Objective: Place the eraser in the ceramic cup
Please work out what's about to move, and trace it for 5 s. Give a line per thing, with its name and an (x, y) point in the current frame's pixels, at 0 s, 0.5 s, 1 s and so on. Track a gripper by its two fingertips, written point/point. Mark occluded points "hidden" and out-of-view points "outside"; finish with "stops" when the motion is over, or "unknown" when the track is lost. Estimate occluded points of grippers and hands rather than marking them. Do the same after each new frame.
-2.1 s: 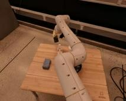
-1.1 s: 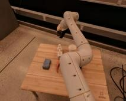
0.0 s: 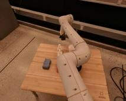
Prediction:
robot's right gripper: (63, 35)/(64, 35) (59, 35)/(60, 35) (57, 36)/(57, 36) (55, 35)/(56, 35) (54, 34)/(55, 33) (54, 33)/(55, 33) (55, 29)/(55, 29) (56, 33)/(57, 33) (59, 35)/(60, 35) (64, 33)/(64, 33) (62, 32)/(62, 32)

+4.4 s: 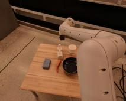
robot's right gripper: (64, 33)/(64, 33) (61, 32)/(62, 32) (67, 31)/(68, 31) (67, 33)/(68, 33) (67, 34)/(67, 34) (72, 35)/(72, 35) (74, 37)/(75, 37) (75, 39)/(76, 39) (74, 40)/(75, 40) (74, 40)/(74, 40) (71, 41)/(77, 41)

